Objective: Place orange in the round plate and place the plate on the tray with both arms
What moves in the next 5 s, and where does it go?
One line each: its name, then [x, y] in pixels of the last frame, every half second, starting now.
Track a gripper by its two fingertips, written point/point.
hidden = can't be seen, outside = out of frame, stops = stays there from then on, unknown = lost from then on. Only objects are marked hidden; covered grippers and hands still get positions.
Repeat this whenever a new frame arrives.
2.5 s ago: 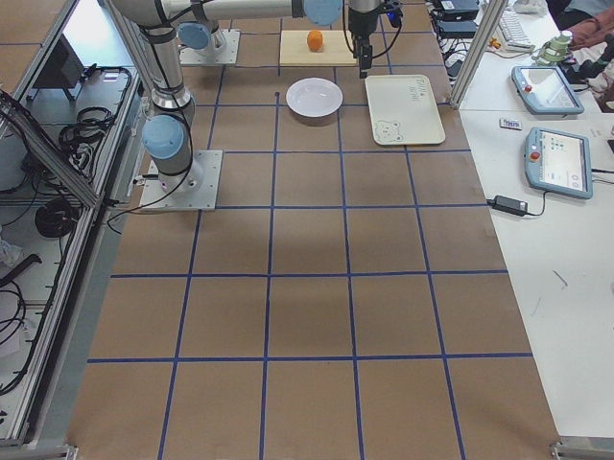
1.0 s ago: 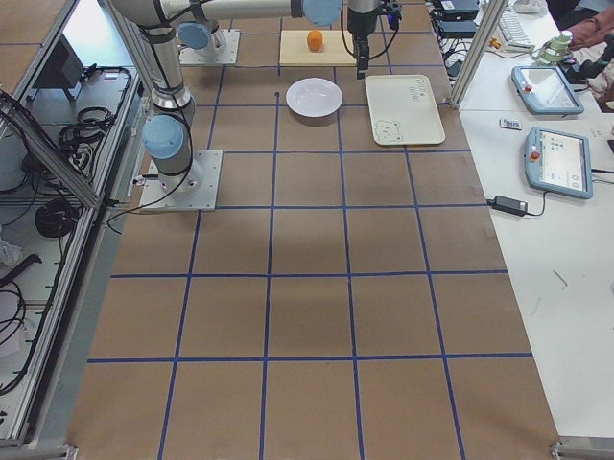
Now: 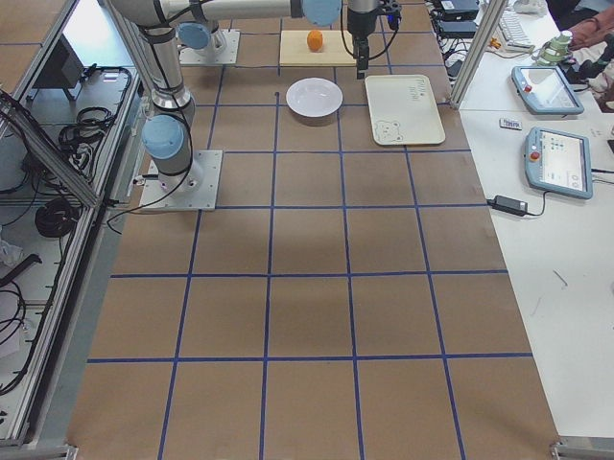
orange: [315, 40] [315, 40] [315, 40] [315, 40] [315, 40] [316, 40] [318, 40] [322, 48] [318, 69] [317, 82] [316, 96]
left gripper: outside outside outside outside [317, 31]/[317, 24] [317, 36]/[317, 30] [319, 43]/[319, 37] [322, 52]/[322, 45] [318, 72]/[318, 65] [323, 71]/[323, 63] [328, 71]/[328, 61]

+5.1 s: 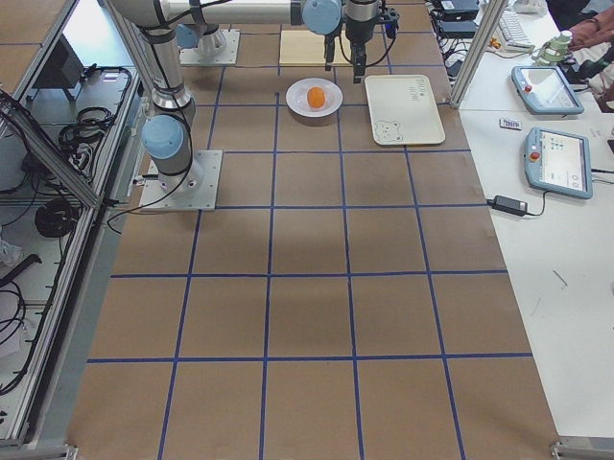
orange: [316, 98] [316, 98] [316, 98] [316, 98] [316, 98] [317, 97] [339, 86] [352, 80] hidden hidden hidden
white round plate: [314, 98] [314, 98] [314, 98] [314, 97] [315, 97] [317, 96] [338, 87] [360, 85] [386, 92] [405, 98] [407, 103]
right gripper: [357, 83]/[357, 74] [343, 100]/[343, 91] [329, 118]/[329, 108] [321, 120]/[321, 112] [315, 119]/[315, 113] [311, 116]/[311, 112] [329, 108]/[329, 104] [351, 106]/[351, 102] [378, 113]/[378, 109] [400, 122]/[400, 117] [406, 134]/[407, 124]

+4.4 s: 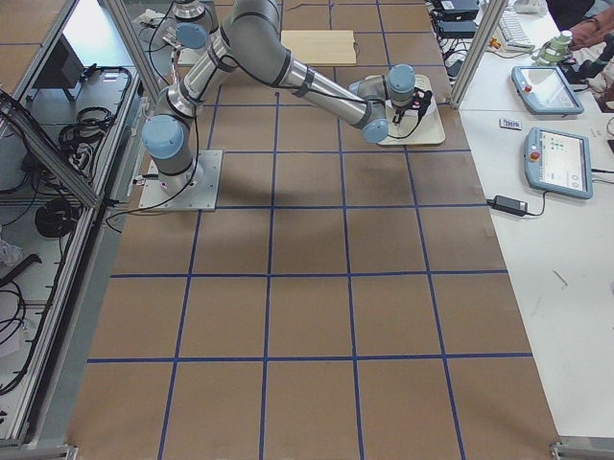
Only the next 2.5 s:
right gripper: [398, 118]/[398, 114] [407, 136]/[408, 126] [397, 114]/[399, 104] [386, 87]/[388, 78] [371, 82]/[372, 73] [358, 78]/[357, 69]

